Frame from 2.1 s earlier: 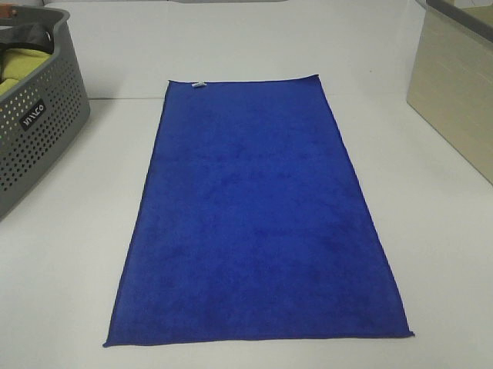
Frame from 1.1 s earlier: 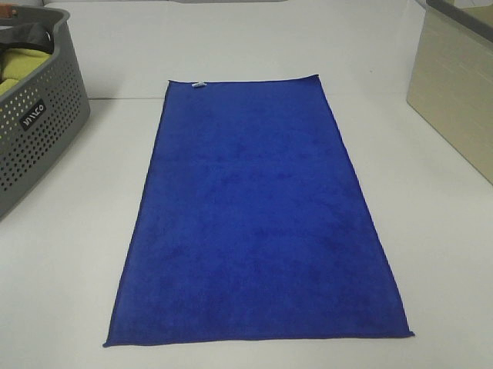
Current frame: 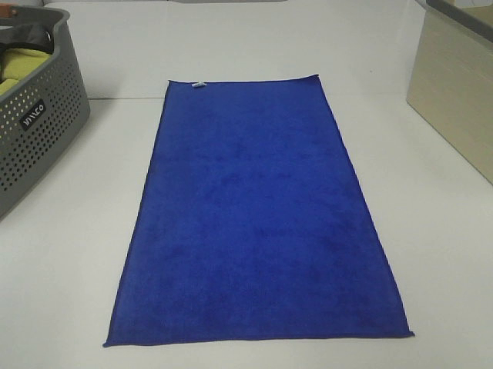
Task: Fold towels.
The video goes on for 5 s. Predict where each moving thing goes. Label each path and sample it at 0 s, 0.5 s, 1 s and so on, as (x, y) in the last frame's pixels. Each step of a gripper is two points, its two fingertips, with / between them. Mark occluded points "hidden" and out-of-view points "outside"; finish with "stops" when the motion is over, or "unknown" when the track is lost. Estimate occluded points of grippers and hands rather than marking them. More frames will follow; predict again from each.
blue towel: (253, 217) (253, 217) (253, 217) (253, 217) (253, 217) (253, 217) (253, 217) (254, 217) (256, 217) (256, 219) (250, 238)
left gripper: outside outside outside outside outside (57, 220)/(21, 241) (110, 254)/(74, 275) (142, 280)/(114, 297) (158, 278)/(153, 285) (148, 271)/(144, 279) (121, 311)/(117, 320)
right gripper: outside outside outside outside outside (442, 243)/(483, 262) (397, 260)/(454, 278) (379, 275)/(424, 291) (365, 282)/(382, 289) (381, 296)/(387, 302) (394, 309)/(398, 316)

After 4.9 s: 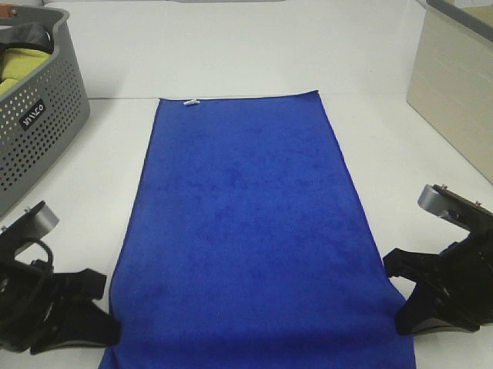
blue towel: (250, 244) (247, 219) (243, 178) (241, 157) (241, 147) (242, 140) (242, 144) stops
left gripper: (119, 331)/(116, 339) (124, 259)/(121, 267) (147, 173)/(144, 179) (159, 115)/(155, 120) (170, 85)/(166, 91) (167, 87)/(164, 92) (173, 82)/(147, 95) (185, 110)/(154, 122) (184, 141)/(150, 154) (163, 152)/(125, 165) (168, 163)/(135, 178)
right gripper: (398, 324)/(402, 331) (383, 265)/(388, 272) (350, 160)/(354, 165) (325, 104)/(328, 108) (316, 97)/(320, 101) (316, 89)/(320, 93) (303, 94)/(333, 101) (301, 110)/(338, 118) (308, 117)/(347, 126) (324, 144)/(362, 158) (318, 154)/(349, 168)

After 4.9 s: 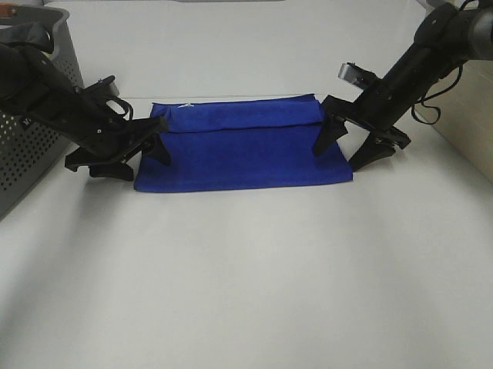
blue towel: (242, 145) (242, 145) (243, 169) (240, 180) (238, 178) (236, 165) (234, 163) (234, 164) (234, 164) (233, 164) (215, 158)
left gripper: (169, 161)/(132, 178) (162, 174)/(156, 178) (147, 204)/(142, 208) (135, 205)/(131, 209) (137, 180)/(133, 183) (147, 142)/(143, 146) (147, 147)/(132, 154) (156, 150)/(120, 163) (158, 153)/(122, 166) (154, 159)/(139, 166) (137, 138)/(132, 142)
right gripper: (317, 152)/(352, 168) (324, 164)/(330, 168) (339, 188)/(343, 190) (344, 196)/(347, 198) (338, 178)/(342, 181) (324, 144)/(328, 146) (313, 143)/(334, 152) (312, 130)/(351, 144) (314, 118)/(357, 133) stops

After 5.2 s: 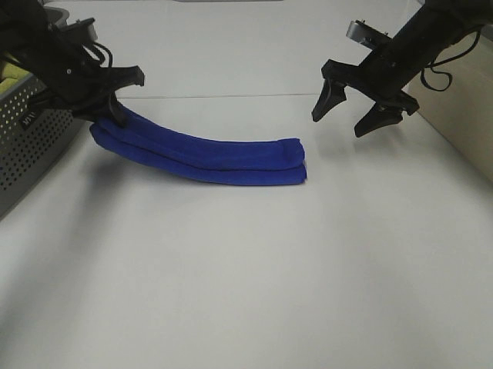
blue towel: (202, 155) (237, 154) (247, 158) (252, 160) (252, 160) (255, 160) stops
left gripper: (126, 120)/(120, 125) (219, 107)/(213, 111) (267, 115)/(240, 133) (273, 66)/(247, 93) (207, 31)/(186, 59) (210, 35)/(189, 64) (213, 39)/(192, 68) (191, 41)/(162, 60) (126, 54)/(79, 62) (72, 79)/(9, 78) outside
right gripper: (315, 118)/(357, 134) (315, 121)/(357, 136) (315, 121)/(357, 137) (302, 116)/(343, 137) (217, 85)/(251, 123) (231, 105)/(262, 139) (244, 125)/(273, 155) (267, 96)/(304, 123) (322, 75)/(374, 92) (369, 69)/(433, 78) outside

